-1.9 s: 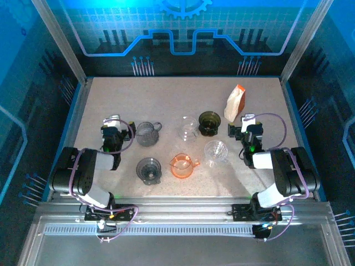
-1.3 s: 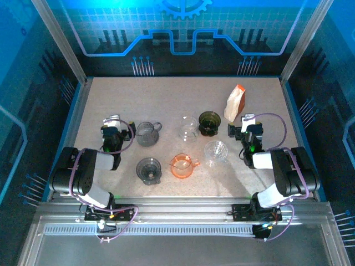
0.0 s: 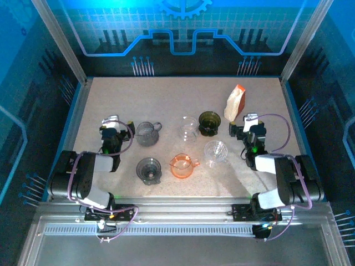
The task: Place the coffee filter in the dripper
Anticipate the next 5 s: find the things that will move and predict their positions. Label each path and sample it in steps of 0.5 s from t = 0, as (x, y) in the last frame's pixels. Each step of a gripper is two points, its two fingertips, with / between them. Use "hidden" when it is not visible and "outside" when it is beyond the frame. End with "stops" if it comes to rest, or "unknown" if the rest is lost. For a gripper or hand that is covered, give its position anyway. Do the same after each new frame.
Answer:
smoky gray coffee dripper: (149, 171) (149, 171) (149, 171) (149, 171) (149, 171) (149, 171) (149, 171) (149, 171) (147, 174) (147, 173) (160, 163)
robot's left gripper: (109, 125)/(128, 123) (97, 121)/(114, 112) (98, 130)/(105, 115) (121, 132)/(128, 121) (141, 143)/(150, 137) (144, 148)/(156, 142) (131, 149)/(145, 142) (121, 151)/(135, 143) (120, 151)/(135, 143) (120, 151)/(135, 142) (122, 146)/(136, 138)
robot's right gripper: (234, 122)/(254, 121) (242, 115)/(262, 119) (239, 121)/(251, 132) (219, 125)/(233, 129) (204, 139)/(218, 136) (187, 152)/(199, 145) (162, 170)/(170, 159) (152, 169)/(159, 161) (154, 166)/(154, 165) (153, 164)/(153, 163) (167, 153)/(167, 153)

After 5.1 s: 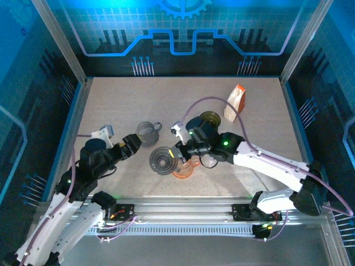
smoky gray coffee dripper: (164, 161) (181, 153) (181, 154) stops
robot's left gripper: (125, 144)/(139, 137) (146, 144)/(159, 137) (145, 143)/(157, 136) (145, 143)/(157, 136) (145, 144)/(157, 136) (145, 144)/(157, 137) (145, 144)/(157, 137) (145, 145)/(157, 137) (145, 145)/(157, 138) (145, 145)/(158, 138) (151, 145)/(162, 139)
robot's right gripper: (171, 151)/(171, 151) (190, 144)/(190, 144) (190, 144)/(190, 144) (189, 145)/(189, 145) (189, 146)/(189, 146) (184, 148)/(194, 144) (185, 150)/(195, 146) (181, 153)/(191, 149) (179, 156)/(189, 152) (182, 152)/(194, 148) (188, 149)/(198, 146)

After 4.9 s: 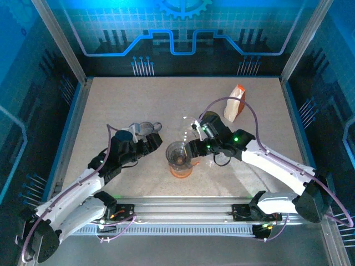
robot's left gripper: (150, 145)/(161, 139) (160, 148)/(170, 142) (166, 144)/(175, 139) (156, 143)/(169, 137) (149, 140)/(163, 136) (148, 144)/(163, 140) stops
robot's right gripper: (188, 150)/(198, 147) (191, 149)/(199, 147) (191, 149)/(201, 145) (197, 142)/(209, 139) (227, 117)/(236, 118) (238, 109)/(245, 111) (238, 104)/(243, 105) (240, 103)/(242, 104) (237, 104)/(238, 104) (235, 105)/(240, 104) (236, 99)/(242, 99)

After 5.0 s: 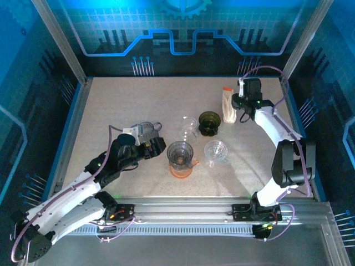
white paper coffee filter: (229, 106) (229, 106) (229, 106) (229, 106) (229, 106) (229, 106) (228, 106) (227, 107) (223, 113) (204, 138) (191, 152)
robot's right gripper: (235, 99)/(242, 99) (227, 97)/(230, 97) (225, 100)/(229, 100) (225, 99)/(228, 99) (225, 101)/(228, 100) (227, 101)/(227, 101) (230, 94)/(230, 94) (238, 90)/(238, 90) (229, 111)/(229, 111) (203, 144)/(203, 143) (193, 138)/(193, 137)

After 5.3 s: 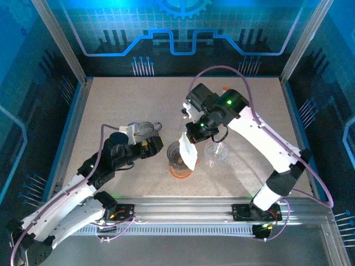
white paper coffee filter: (188, 151) (181, 150) stops
robot's left gripper: (148, 144)/(162, 140) (154, 142)/(166, 140) (164, 147)/(173, 145) (164, 148)/(173, 146) (164, 148)/(172, 146) (162, 148)/(170, 146) (162, 150)/(170, 147) (163, 151)/(169, 149) stops
robot's right gripper: (191, 140)/(191, 140) (188, 140)/(188, 140) (185, 139)/(185, 139) (182, 141)/(191, 137) (180, 147)/(190, 141) (186, 144)/(188, 142) (188, 145)/(189, 144) stops

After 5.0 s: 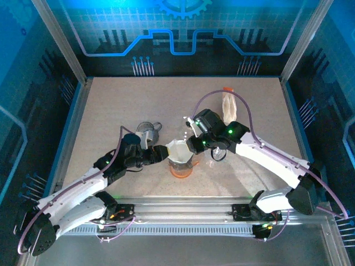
robot's right gripper: (190, 145)/(192, 144) (190, 147)/(192, 146) (184, 147)/(195, 140) (179, 153)/(191, 144) (179, 156)/(190, 146) (180, 157)/(191, 148) (180, 157)/(191, 148) (186, 147)/(199, 139) (190, 147)/(203, 140) (186, 149)/(199, 141) (188, 155)/(200, 148)

